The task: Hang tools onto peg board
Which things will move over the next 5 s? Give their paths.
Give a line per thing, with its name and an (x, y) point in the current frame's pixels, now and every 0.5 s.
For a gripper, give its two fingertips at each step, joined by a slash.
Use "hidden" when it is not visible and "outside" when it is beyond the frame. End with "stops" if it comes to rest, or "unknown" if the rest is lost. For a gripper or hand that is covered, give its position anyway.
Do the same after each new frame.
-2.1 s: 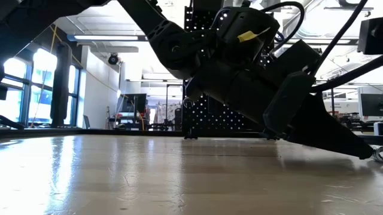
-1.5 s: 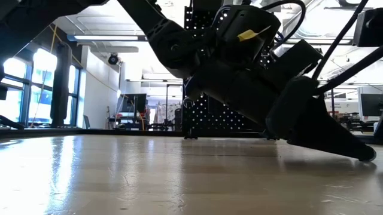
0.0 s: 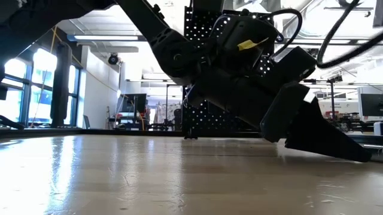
large chrome socket: (377, 155) (378, 155) (379, 155) hidden hidden hidden hidden (370, 149) (382, 150) hidden hidden
robot's left gripper: (350, 152)/(364, 157) (351, 152)/(370, 157) (352, 153)/(372, 158) (352, 154)/(371, 159) (347, 161)/(357, 166) (346, 162)/(351, 166) (344, 160)/(355, 171) (324, 166)/(331, 174) (332, 166)/(335, 170) (332, 166)/(334, 169) (316, 129)/(317, 130)
robot's right gripper: outside outside outside/(378, 157) outside/(373, 156) outside/(379, 157) outside/(381, 157) outside outside outside outside outside

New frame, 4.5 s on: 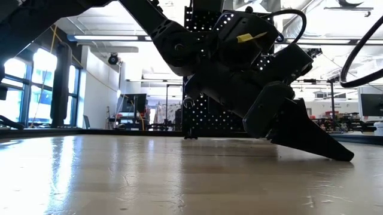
robot's left gripper: (332, 166)/(334, 169) (317, 133)/(318, 134) (286, 74)/(286, 75) outside outside outside outside outside outside (227, 81)/(221, 78) (236, 91)/(234, 88)

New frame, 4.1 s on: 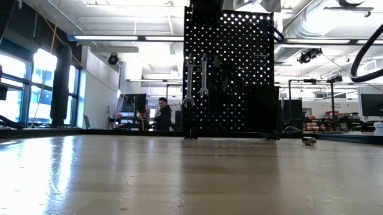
large chrome socket: hidden hidden hidden (369, 150) (357, 149) hidden hidden hidden hidden hidden hidden
robot's left gripper: (219, 12)/(211, 6) (229, 95)/(224, 93) (235, 90)/(234, 87) (235, 90)/(234, 87) (235, 104)/(233, 101) (236, 101)/(235, 98) (236, 101)/(235, 98) (241, 92)/(239, 87) (249, 25)/outside outside outside
robot's right gripper: outside outside outside outside (365, 156)/(375, 153) (359, 161)/(369, 160) (363, 163)/(366, 162) (341, 113)/(343, 114) outside outside outside

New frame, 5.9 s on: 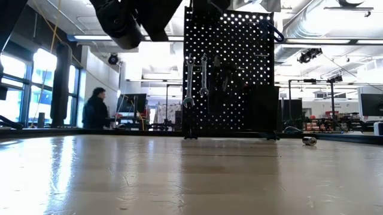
robot's left gripper: outside outside outside outside outside outside outside outside (206, 0)/outside (207, 3)/outside outside
robot's right gripper: outside outside outside outside outside outside outside (279, 18)/(278, 16) (278, 37)/(278, 35) (278, 37)/(279, 35) (294, 53)/(297, 51)

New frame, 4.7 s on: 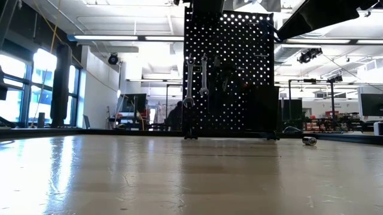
small chrome socket: (309, 141) (309, 141) (309, 141) (309, 141) (309, 141) (309, 141) (309, 141) (309, 141) (309, 141) (309, 141) (302, 131)
robot's left gripper: (206, 0)/outside outside outside outside outside (187, 22)/(183, 14) (180, 37)/(175, 29) (177, 46)/(173, 40) (183, 47)/(180, 40) (187, 52)/(184, 45) (187, 52)/(184, 45)
robot's right gripper: (279, 38)/(279, 35) (316, 67)/(317, 63) (341, 79)/(341, 73) (348, 78)/(348, 71) (326, 71)/(325, 63) (272, 74)/(270, 67) (242, 102)/(234, 102) (286, 112)/(278, 112) (313, 128)/(308, 126) (309, 137)/(306, 133) (308, 145)/(304, 141)

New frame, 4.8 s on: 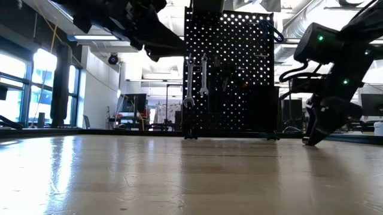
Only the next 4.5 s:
small chrome socket: (309, 141) (291, 115) (273, 89) (255, 63) hidden hidden hidden hidden hidden hidden
robot's left gripper: (187, 54)/(184, 47) (187, 51)/(184, 44) (188, 51)/(184, 44) (188, 53)/(185, 46) (191, 46)/(189, 39) (192, 45)/(190, 38) (189, 49)/(187, 42) stops
robot's right gripper: (309, 144)/(306, 140) (306, 144)/(305, 142) (293, 135)/(292, 134) (255, 65)/(253, 67) outside outside outside outside/(209, 2) outside/(209, 1) outside

